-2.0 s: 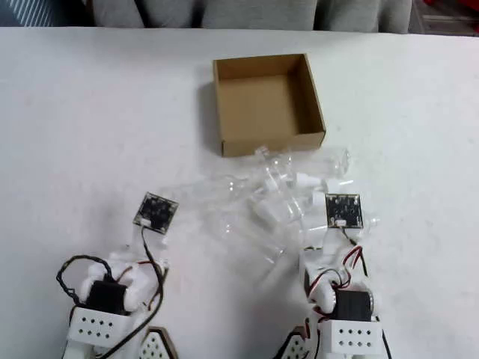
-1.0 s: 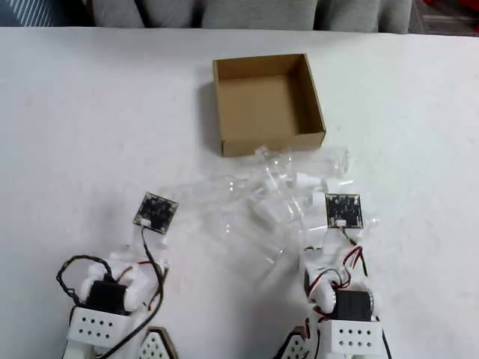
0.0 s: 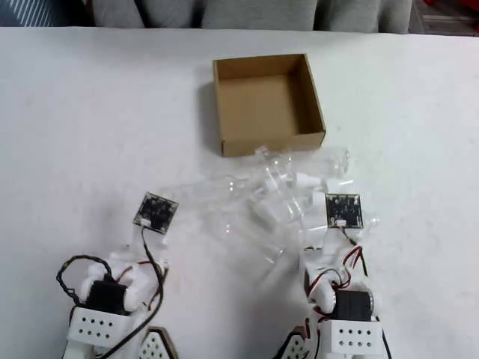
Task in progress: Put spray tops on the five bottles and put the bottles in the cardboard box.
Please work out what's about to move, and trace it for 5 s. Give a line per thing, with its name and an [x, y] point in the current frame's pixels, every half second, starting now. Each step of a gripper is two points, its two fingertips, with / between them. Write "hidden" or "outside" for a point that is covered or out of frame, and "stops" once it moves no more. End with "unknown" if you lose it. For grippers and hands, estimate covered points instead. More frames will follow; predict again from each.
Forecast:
clear plastic bottle: [210, 191] [210, 191] [210, 191] [210, 191] [210, 191] [210, 191] [210, 191] [211, 190] [213, 189] [214, 186] [208, 176]
clear plastic bottle: [333, 228] [333, 228] [334, 226] [336, 223] stops
left gripper: [155, 241]/[148, 239] [155, 241]/[148, 239] [155, 235]/[148, 232] [155, 227]/[148, 224] [155, 220]/[148, 216] [176, 208]/[170, 202] [202, 209]/[188, 191] [214, 208]/[198, 185] [223, 204]/[205, 181] [229, 200]/[209, 176] [221, 188]/[200, 164]
right gripper: [326, 233]/[334, 233] [326, 233]/[334, 233] [330, 232]/[337, 232] [334, 230]/[342, 231] [339, 228]/[346, 229] stops

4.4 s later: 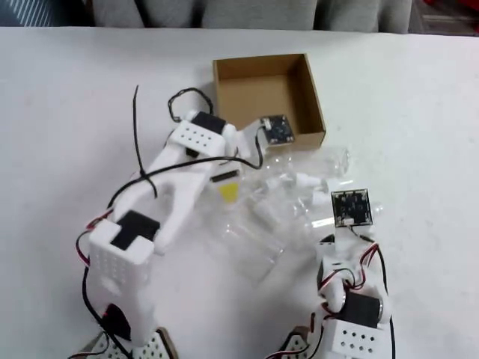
clear plastic bottle: [215, 188] [209, 178] [203, 168] [187, 154] [158, 135] [152, 135] [144, 140] [126, 143] [121, 150] [126, 173] [121, 194]
left gripper: [231, 202]/[211, 178] [222, 190]/[202, 166] [214, 178]/[193, 155] [203, 159]/[175, 140] [188, 130]/[144, 121] [187, 136]/[138, 125] [175, 146]/[135, 134] [155, 149]/[122, 140] [152, 159]/[118, 152] [155, 181]/[118, 172] [147, 186]/[107, 183]

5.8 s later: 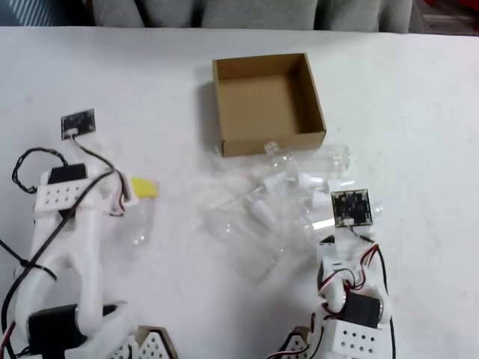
clear plastic bottle: [135, 219] [133, 219] [132, 219] hidden hidden [123, 218] [108, 217] [95, 215] [81, 210] [64, 186] [58, 181]
left gripper: [157, 192]/[99, 197] [125, 215]/[108, 214] [150, 224]/[141, 221] [179, 237]/[170, 233] [164, 238]/[156, 234] [141, 235]/[132, 233] [125, 232]/[116, 231] [107, 232]/[98, 233] [74, 236]/[66, 240] [58, 212]/[52, 218] [54, 199]/[48, 205]

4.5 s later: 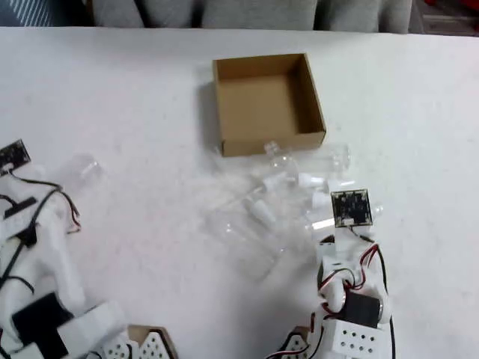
clear plastic bottle: [64, 186] [58, 181] [53, 175] [49, 172] [49, 172] [49, 172] [48, 171] [54, 174] [72, 186] [97, 198] [119, 210]
left gripper: [58, 212]/[52, 218] [54, 199]/[48, 205] [49, 185]/[44, 193] [45, 165]/[42, 189] [47, 142]/[44, 194] [51, 138]/[43, 191] [42, 144]/[38, 189] [50, 150]/[41, 191] [90, 166]/[62, 195] [126, 189]/[89, 202] [152, 203]/[110, 209]

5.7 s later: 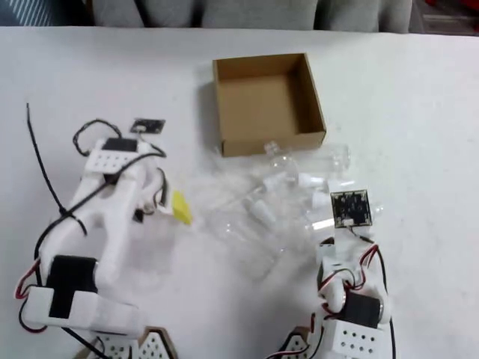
clear plastic bottle: [150, 226] [154, 229] [157, 232] [161, 233] [163, 233] [161, 233] [159, 232] [159, 228] [156, 222] [152, 215] [158, 194]
left gripper: [188, 224]/[140, 218] [181, 219]/[144, 214] [178, 217]/[146, 211] [187, 215]/[147, 213] [193, 219]/[148, 218] [189, 227]/[151, 224] [184, 228]/[151, 222] [185, 225]/[148, 219] [181, 219]/[145, 213] [178, 214]/[143, 207] [186, 188]/[145, 182]

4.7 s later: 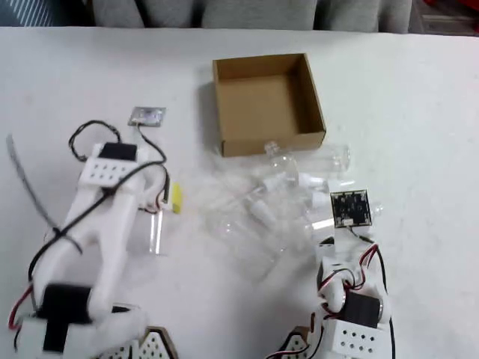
clear plastic bottle: [151, 212] [162, 182] [163, 192] [163, 202] [163, 210] [161, 209] [160, 209] [160, 209] [165, 209] [164, 211] [156, 194]
left gripper: [177, 212]/[141, 205] [192, 173]/[147, 168] [189, 186]/[149, 180] [187, 200]/[150, 192] [186, 209]/[149, 201] [189, 201]/[143, 194] [189, 199]/[142, 190] [189, 205]/[147, 197] [193, 204]/[159, 196] [192, 206]/[158, 197] [190, 186]/[147, 179]

